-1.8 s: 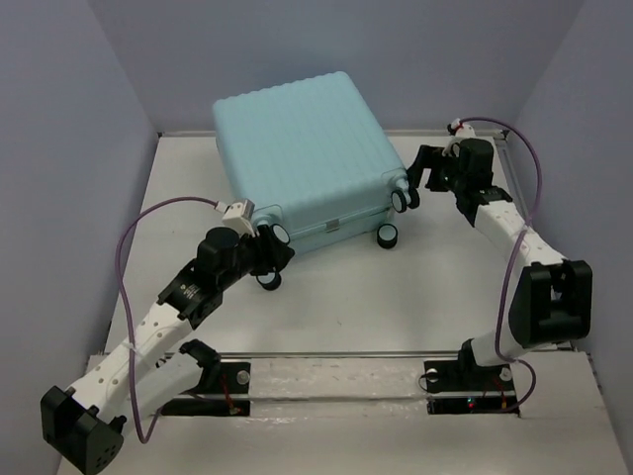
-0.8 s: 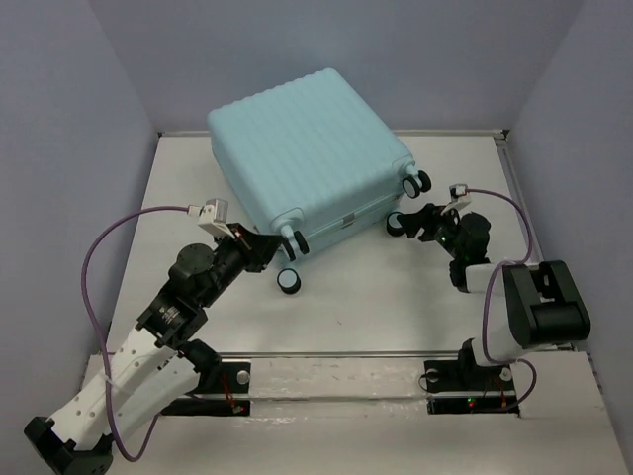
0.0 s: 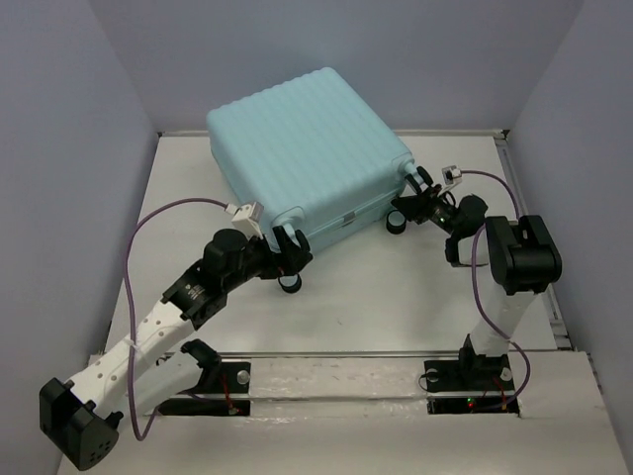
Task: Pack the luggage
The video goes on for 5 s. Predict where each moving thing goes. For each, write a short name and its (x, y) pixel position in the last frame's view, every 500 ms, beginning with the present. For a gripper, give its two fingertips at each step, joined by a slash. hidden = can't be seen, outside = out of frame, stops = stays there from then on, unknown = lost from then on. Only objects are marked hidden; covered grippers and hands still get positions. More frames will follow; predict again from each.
robot's left gripper: (285, 257)/(311, 255) (292, 249)/(315, 246) (304, 252)/(309, 251) (307, 252)/(312, 251) (306, 250)/(311, 248) (300, 241)/(304, 238) (295, 227)/(305, 224) (286, 232)/(297, 230) (275, 276)/(286, 273) (296, 267)/(311, 266) (292, 260)/(307, 258)
robot's right gripper: (392, 200)/(397, 198) (389, 202)/(394, 200) (386, 202)/(387, 202) (355, 226)/(355, 225) (277, 262)/(277, 262) (256, 262)/(262, 259) (297, 293)/(317, 278) (302, 243)/(333, 228) (300, 246)/(321, 232) (302, 250)/(317, 236) (298, 252)/(313, 238)

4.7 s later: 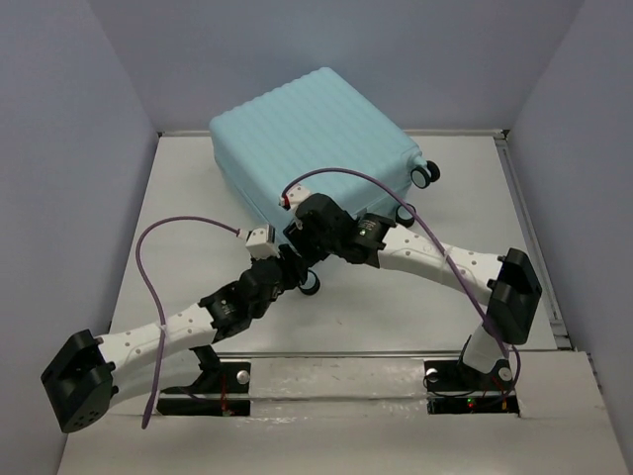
light blue suitcase: (316, 163) (316, 163) (317, 163) (316, 169) (313, 189) (317, 190) (322, 184) (325, 181) (324, 178) (320, 172) (315, 165)
robot's left gripper: (292, 260)/(307, 258) (290, 258)/(305, 256) (291, 256)/(310, 253) (299, 253)/(299, 253) (240, 245)/(240, 245) (301, 259)/(301, 259) (336, 268)/(341, 271) (361, 263)/(368, 266) (371, 256)/(378, 258) (379, 254)/(389, 257) (351, 244)/(363, 246)
robot's right gripper: (300, 251)/(314, 237) (298, 253)/(313, 238) (303, 251)/(318, 237) (298, 251)/(313, 237) (322, 276)/(336, 261) (340, 267)/(355, 254) (360, 277)/(385, 262) (355, 286)/(369, 278) (349, 271)/(356, 268) (341, 275)/(342, 274) (307, 252)/(308, 252)

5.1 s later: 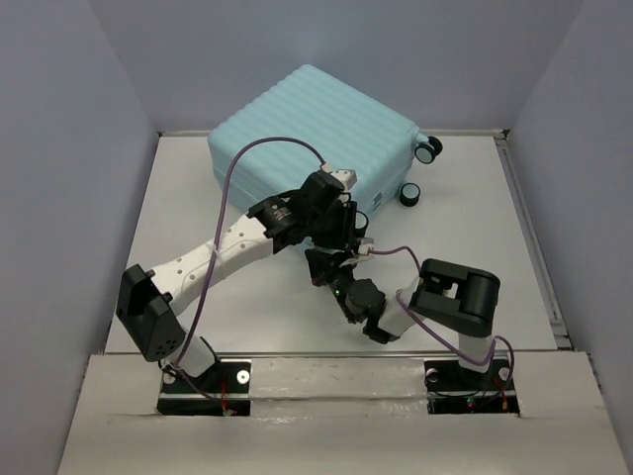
robot's left gripper: (347, 244)/(360, 246) (327, 215)/(358, 224) (286, 245)/(309, 248) (296, 270)/(312, 271) (305, 254)/(326, 255) (312, 241)/(324, 244) (310, 243)/(332, 250) (314, 244)/(324, 247) (320, 244)/(329, 247) (322, 244)/(332, 249) (329, 243)/(329, 243)
robot's right gripper: (304, 249)/(305, 249) (280, 273)/(303, 262) (306, 315)/(328, 297) (332, 272)/(365, 249) (328, 241)/(358, 218) (331, 245)/(350, 229) (333, 244)/(348, 231) (331, 246)/(346, 233) (335, 246)/(350, 233) stops

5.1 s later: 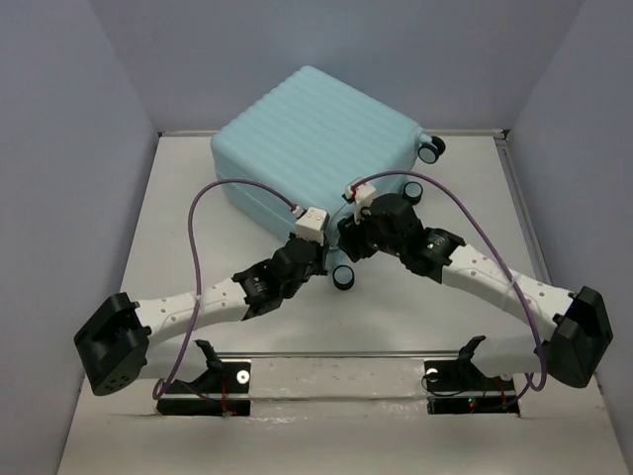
robot's left gripper: (327, 245)/(327, 245) (322, 263)/(324, 262) (313, 262)/(324, 250) (317, 258)/(323, 247) (329, 250)/(329, 250) (303, 269)/(303, 269) (299, 260)/(306, 247) (318, 259)/(326, 248) (320, 256)/(321, 255) (287, 244)/(287, 244) (288, 253)/(288, 253)
robot's right gripper: (337, 245)/(352, 233) (332, 248)/(347, 237) (329, 249)/(344, 238) (328, 250)/(342, 239) (327, 250)/(341, 239) (328, 251)/(343, 239) (328, 251)/(343, 240) (327, 251)/(342, 239) (326, 251)/(341, 239) (330, 253)/(345, 242) (333, 256)/(348, 245)

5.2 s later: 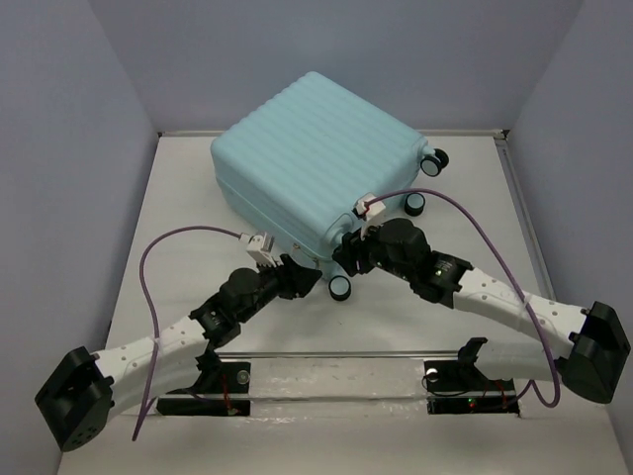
robot's left gripper: (305, 268)/(319, 270) (318, 266)/(324, 267) (315, 267)/(315, 267) (301, 266)/(301, 266) (269, 251)/(269, 251) (229, 244)/(229, 244) (276, 266)/(289, 264) (289, 273)/(302, 274) (295, 264)/(305, 265) (297, 267)/(317, 273) (310, 263)/(317, 265)
robot's right gripper: (332, 256)/(346, 245) (330, 256)/(345, 245) (328, 257)/(343, 246) (328, 263)/(343, 252) (336, 267)/(351, 256) (341, 267)/(355, 256) (322, 267)/(337, 256) (337, 265)/(352, 254) (340, 265)/(355, 254) stops

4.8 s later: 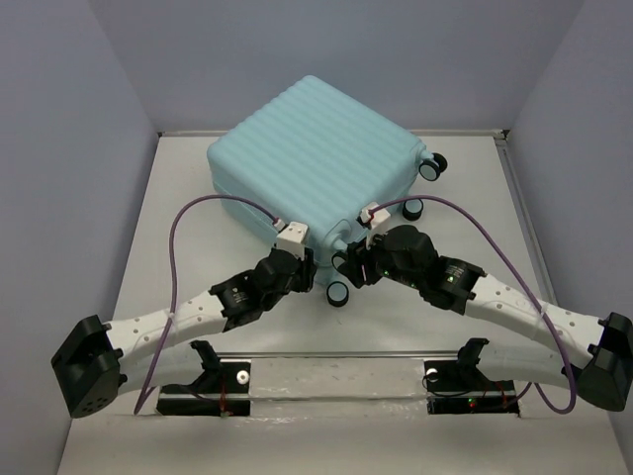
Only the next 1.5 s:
robot's left gripper: (303, 263)/(315, 266) (308, 262)/(308, 262) (252, 243)/(263, 239) (227, 222)/(255, 218)
robot's right gripper: (340, 265)/(355, 254) (343, 266)/(358, 255) (346, 271)/(361, 260) (327, 283)/(354, 260)

